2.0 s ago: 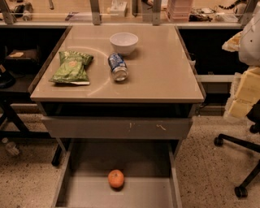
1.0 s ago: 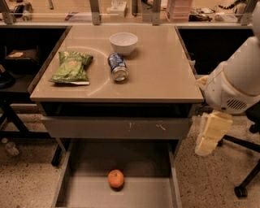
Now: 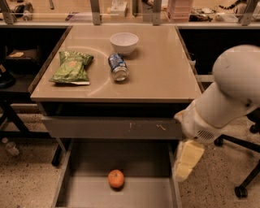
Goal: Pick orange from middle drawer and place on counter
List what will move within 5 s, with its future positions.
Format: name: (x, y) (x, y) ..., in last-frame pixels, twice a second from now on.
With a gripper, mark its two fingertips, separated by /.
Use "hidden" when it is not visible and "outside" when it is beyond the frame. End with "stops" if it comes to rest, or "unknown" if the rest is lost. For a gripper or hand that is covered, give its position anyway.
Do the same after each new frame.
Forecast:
robot gripper: (179, 179)/(175, 117) (157, 191)/(161, 135) (147, 194)/(155, 141) (140, 198)/(149, 146) (126, 196)/(139, 147) (118, 193)/(132, 146) (117, 193)/(132, 147) (112, 197)/(126, 153) (108, 196)/(123, 154) (110, 195)/(125, 156) (109, 197)/(124, 158)

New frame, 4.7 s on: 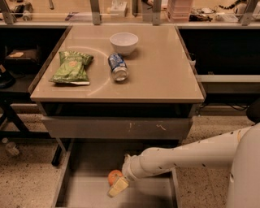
orange: (116, 179) (116, 179) (116, 179) (116, 179) (116, 179) (114, 182) (116, 181) (124, 175) (131, 167) (135, 162) (135, 154)
robot gripper: (110, 196)/(126, 156) (108, 198)/(124, 159) (107, 200)/(123, 162) (107, 202)/(122, 164) (107, 198)/(120, 168) (108, 194)/(116, 172) (112, 191)/(118, 172) (119, 185)/(126, 166) (125, 177)/(134, 158) (127, 172)/(138, 152) (127, 164)/(139, 143)

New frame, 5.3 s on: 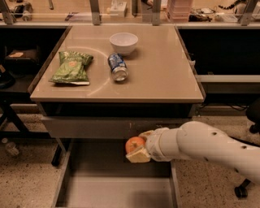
orange: (136, 147) (137, 141) (138, 136) (144, 120) (147, 105) (150, 90) (152, 73) (155, 72) (158, 70) (160, 69) (161, 69)
robot gripper: (128, 158)/(139, 136) (128, 153)/(141, 130) (129, 148)/(142, 124) (134, 131)/(147, 107) (137, 116)/(151, 92) (140, 101)/(153, 78) (143, 84)/(154, 63) (147, 81)/(158, 62) (150, 78)/(161, 61) (153, 76)/(163, 60) (153, 77)/(164, 60)

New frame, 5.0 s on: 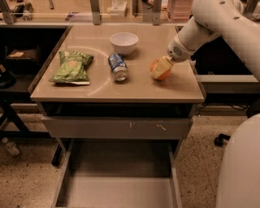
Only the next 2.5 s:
orange: (161, 69) (162, 69) (162, 68) (163, 67) (165, 66) (166, 65)
robot gripper: (153, 77)/(164, 60) (152, 78)/(165, 55) (151, 79)/(166, 50) (152, 75)/(169, 42) (158, 61)/(176, 28) (162, 52)/(181, 19)

